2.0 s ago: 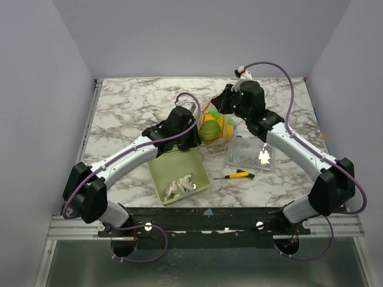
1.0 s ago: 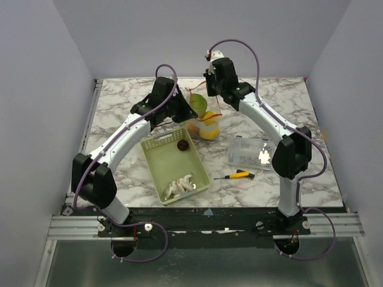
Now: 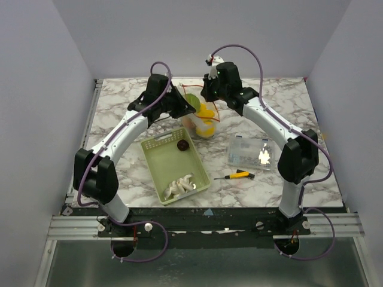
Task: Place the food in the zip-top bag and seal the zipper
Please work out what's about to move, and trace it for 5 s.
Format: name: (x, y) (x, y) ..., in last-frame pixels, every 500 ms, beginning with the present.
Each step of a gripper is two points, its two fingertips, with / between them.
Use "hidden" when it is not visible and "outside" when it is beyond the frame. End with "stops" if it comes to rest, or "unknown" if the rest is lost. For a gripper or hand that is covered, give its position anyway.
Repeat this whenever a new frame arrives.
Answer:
robot's left gripper: (195, 109)/(195, 109) (198, 108)/(198, 108) (200, 105)/(200, 105) (198, 108)/(198, 108) (198, 109)/(198, 109) (199, 107)/(199, 107) (194, 107)/(197, 105) (160, 105)/(169, 102) (174, 93)/(180, 97) (183, 100)/(183, 101) (179, 100)/(179, 100)
robot's right gripper: (201, 93)/(201, 93) (198, 95)/(198, 95) (198, 93)/(198, 93) (195, 97)/(200, 95) (200, 111)/(211, 99) (193, 122)/(205, 106) (197, 111)/(200, 108) (201, 109)/(201, 109) (200, 112)/(200, 112) (201, 111)/(201, 111) (197, 112)/(206, 97)

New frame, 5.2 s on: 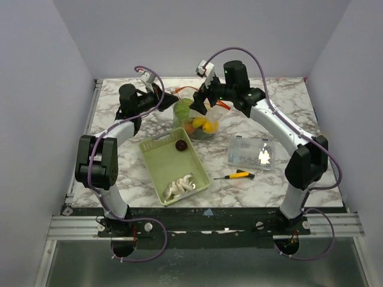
robot's left gripper: (178, 97)/(178, 97) (179, 101)/(179, 101) (178, 103)/(178, 103) (176, 104)/(179, 106) (168, 103)/(173, 107) (174, 106)/(174, 106) (174, 105)/(174, 105) (174, 107)/(174, 107) (168, 100)/(174, 104) (150, 95)/(159, 92) (170, 98)/(177, 104)
robot's right gripper: (189, 107)/(198, 90) (183, 109)/(193, 92) (181, 102)/(190, 85) (184, 98)/(185, 97) (183, 101)/(183, 101) (184, 100)/(184, 99) (178, 100)/(184, 87) (178, 104)/(182, 89) (179, 97)/(179, 96) (184, 98)/(184, 98) (193, 97)/(193, 97)

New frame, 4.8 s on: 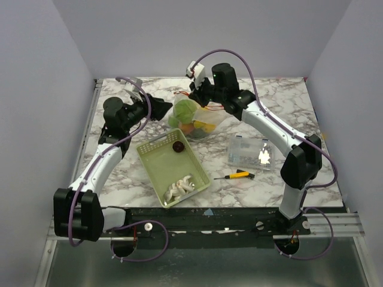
clear zip-top bag of food with orange zipper: (196, 117) (201, 118) (203, 118) (204, 118) (204, 120) (204, 121) (204, 121) (203, 122) (202, 123) (205, 122) (206, 122)
robot's left gripper: (163, 99)/(171, 102) (181, 100)/(186, 107) (190, 98)/(192, 102) (192, 101)/(192, 101) (192, 103)/(192, 103) (192, 105)/(192, 105) (192, 105)/(192, 105) (188, 105)/(188, 105) (188, 105)/(188, 105) (182, 94)/(188, 103) (189, 96)/(193, 105)
robot's right gripper: (189, 96)/(189, 96) (196, 97)/(196, 97) (197, 97)/(197, 97) (196, 100)/(197, 98) (187, 97)/(192, 85) (186, 101)/(189, 92) (184, 98)/(184, 97) (186, 99)/(186, 99) (188, 97)/(188, 97) (192, 97)/(192, 97) (191, 97)/(191, 97)

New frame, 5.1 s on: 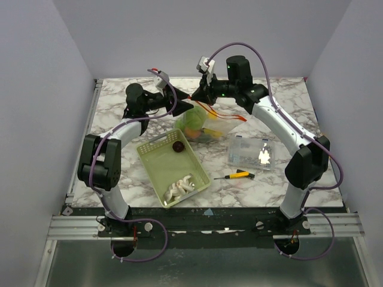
clear zip-top bag of food with orange zipper: (206, 122) (206, 122) (205, 117) (200, 116) (195, 115) (193, 115) (193, 115) (201, 111) (212, 106) (217, 109) (219, 110)
robot's left gripper: (190, 96)/(193, 104) (194, 100)/(194, 100) (187, 93)/(187, 93) (176, 89)/(176, 89) (174, 89)/(174, 89) (175, 89)/(175, 89) (174, 90)/(177, 91) (162, 93)/(174, 95) (176, 112)/(195, 120) (148, 119)/(170, 123) (138, 117)/(162, 121)
robot's right gripper: (191, 97)/(191, 97) (191, 97)/(191, 97) (210, 99)/(210, 99) (229, 111)/(229, 111) (217, 100)/(230, 88) (191, 106)/(201, 95) (196, 101)/(196, 101) (208, 94)/(208, 94) (229, 94)/(229, 94) (239, 105)/(240, 105) (241, 97)/(257, 98)

